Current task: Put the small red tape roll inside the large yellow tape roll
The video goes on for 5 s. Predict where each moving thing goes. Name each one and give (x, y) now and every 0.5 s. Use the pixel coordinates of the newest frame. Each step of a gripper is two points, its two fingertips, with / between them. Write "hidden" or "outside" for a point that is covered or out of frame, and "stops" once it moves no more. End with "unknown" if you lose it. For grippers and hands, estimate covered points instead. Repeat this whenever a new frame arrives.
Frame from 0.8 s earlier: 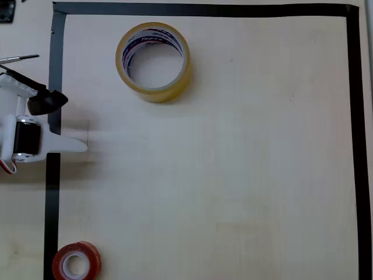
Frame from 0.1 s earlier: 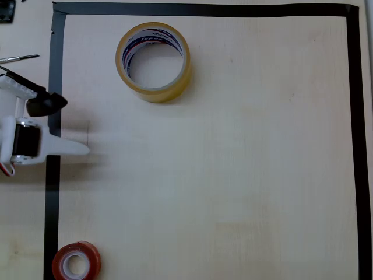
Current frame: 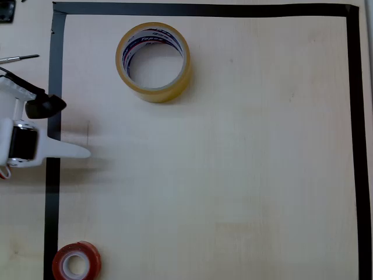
small red tape roll: (76, 263) (76, 263) (76, 263) (76, 263) (76, 263) (76, 263) (76, 262) (74, 257) (83, 160) (96, 33) (131, 47)
gripper: (83, 153)/(88, 154) (75, 205)/(82, 214) (36, 239)/(44, 255) (50, 225)/(59, 239) (54, 229)/(64, 244) (58, 237)/(68, 252) (60, 240)/(70, 256) (65, 241)/(68, 246) (73, 195)/(78, 198) (89, 47)/(94, 44) (123, 58)/(128, 55)

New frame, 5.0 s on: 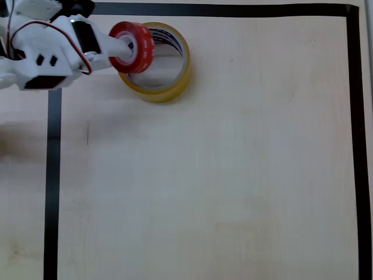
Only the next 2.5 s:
small red tape roll: (131, 47) (144, 58) (160, 64) stops
gripper: (123, 58)/(128, 55) (136, 70)/(140, 68) (141, 72)/(150, 68) (132, 84)/(133, 84) (85, 126)/(85, 126) (96, 137)/(96, 137)

